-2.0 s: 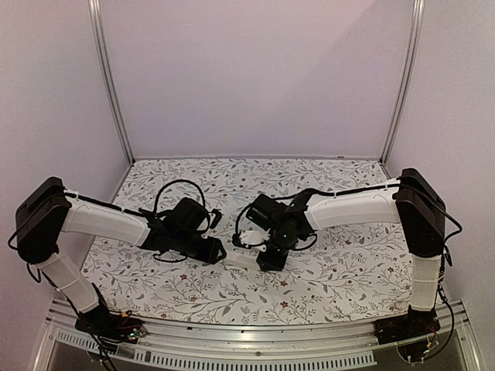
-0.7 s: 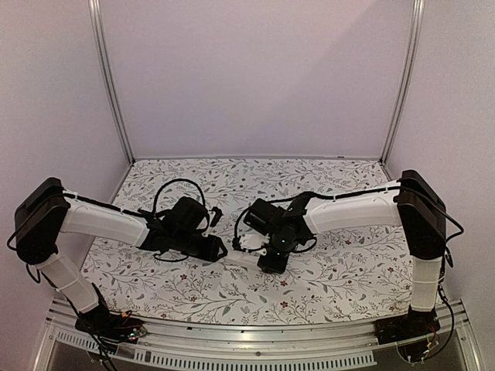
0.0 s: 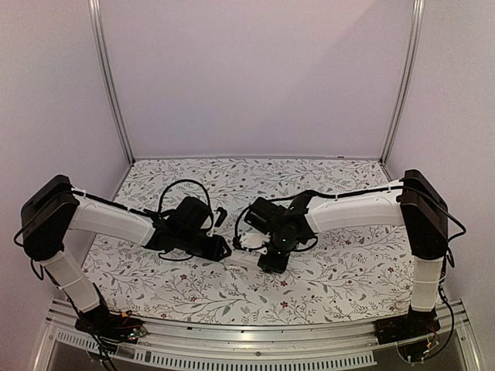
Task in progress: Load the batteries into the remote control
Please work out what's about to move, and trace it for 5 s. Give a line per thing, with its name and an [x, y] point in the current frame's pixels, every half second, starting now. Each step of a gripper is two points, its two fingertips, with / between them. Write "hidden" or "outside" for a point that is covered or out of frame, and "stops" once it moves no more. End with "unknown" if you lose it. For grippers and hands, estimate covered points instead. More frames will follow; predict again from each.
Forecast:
robot's left gripper: [224, 252]/[231, 253] [226, 253]/[232, 254] [225, 253]/[231, 254] [226, 254]/[229, 255] [230, 256]/[233, 257] [231, 255]/[234, 256] [232, 255]/[235, 256] [232, 255]/[234, 256] [234, 255]/[236, 256] stops
robot's right gripper: [266, 271]/[270, 257] [266, 269]/[270, 256] [267, 267]/[270, 258] [267, 267]/[269, 260] [276, 266]/[281, 255] [287, 249]/[297, 244] [282, 264]/[290, 263] [280, 267]/[286, 267] stops

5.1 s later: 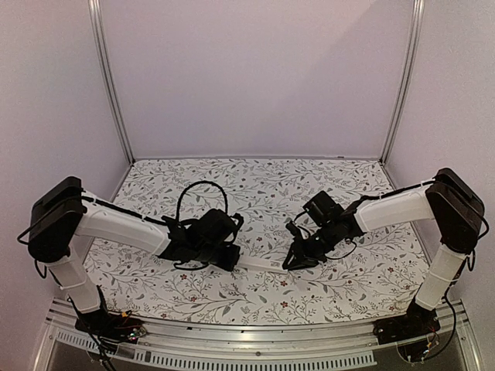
white remote control: [261, 264] [263, 266] [264, 266] [265, 266] [266, 266] [266, 266] [266, 264] [266, 249] [270, 208] [271, 203] [271, 198]
robot's left gripper: [237, 259]/[239, 260] [234, 264]/[241, 267] [233, 269]/[238, 272] [237, 272]/[246, 278] [250, 250]/[267, 273] [259, 260]/[266, 280] [256, 264]/[260, 274] [252, 252]/[255, 259] [264, 211]/[267, 218] [268, 211]/[270, 217] [269, 206]/[271, 212]
robot's right gripper: [284, 267]/[289, 268] [285, 265]/[290, 266] [284, 264]/[291, 266] [285, 261]/[292, 263] [298, 232]/[314, 233] [338, 202]/[359, 198] [336, 209]/[357, 204] [323, 221]/[340, 214] [306, 200]/[310, 191] [284, 195]/[286, 189] [278, 190]/[278, 185]

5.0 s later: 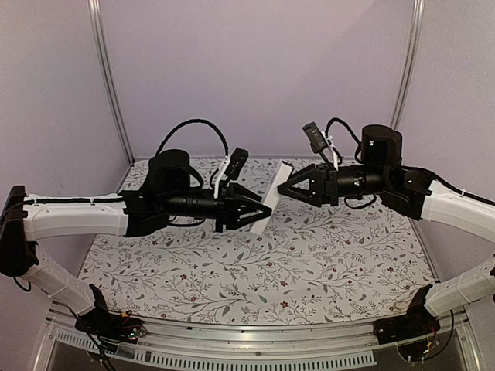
white remote control: [271, 198] [271, 200] [272, 209] [287, 230] [288, 241] [287, 247] [288, 256] [288, 255] [288, 255] [288, 255] [274, 262]
robot's left gripper: [269, 206]/[270, 212] [270, 208]/[271, 214] [220, 182]/[235, 191] [190, 191]/[211, 194] [184, 193]/[206, 196] [184, 193]/[205, 197] [184, 195]/[206, 199] [187, 197]/[208, 201] stops
robot's right gripper: [279, 190]/[279, 186] [273, 187]/[273, 184] [270, 193]/[274, 191] [279, 218]/[287, 214] [278, 230]/[285, 225] [272, 239]/[279, 234] [275, 252]/[281, 247] [269, 253]/[285, 243] [308, 233]/[326, 223] [302, 258]/[318, 245] [279, 273]/[297, 259]

